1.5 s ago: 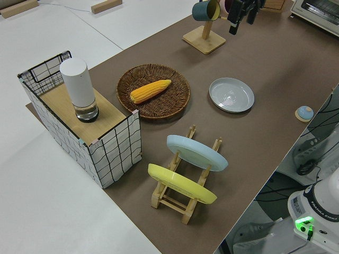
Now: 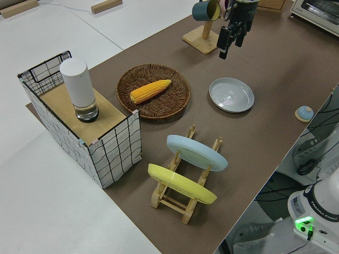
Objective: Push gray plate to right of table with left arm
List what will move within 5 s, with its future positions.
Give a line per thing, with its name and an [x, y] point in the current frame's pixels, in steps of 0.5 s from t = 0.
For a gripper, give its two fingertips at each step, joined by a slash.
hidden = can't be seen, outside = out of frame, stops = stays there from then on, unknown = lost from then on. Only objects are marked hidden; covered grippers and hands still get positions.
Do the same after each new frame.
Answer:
gray plate: [231, 95] [231, 95] [231, 95] [241, 91] [257, 84] [270, 76] [279, 69] [284, 63] [286, 60] [288, 58] [289, 57]
black robot gripper: [222, 58]/[238, 46] [220, 91]/[236, 78] [221, 113]/[234, 100] [231, 113]/[241, 103] [248, 100]/[254, 93] [263, 89]/[266, 85] [274, 84]/[278, 78] [284, 82]/[288, 72] [280, 79]/[286, 69] [272, 76]/[280, 65] [265, 72]/[275, 62]

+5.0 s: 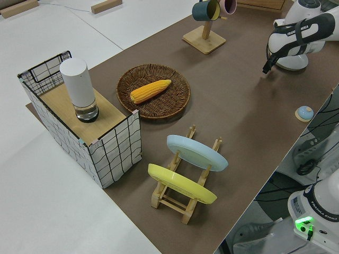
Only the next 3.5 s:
black robot gripper: [265, 72]/[275, 62] [248, 70]/[260, 59] [231, 67]/[246, 57] [232, 52]/[247, 40] [233, 36]/[248, 23] [233, 22]/[248, 8] [231, 21]/[246, 7] [229, 21]/[244, 6]

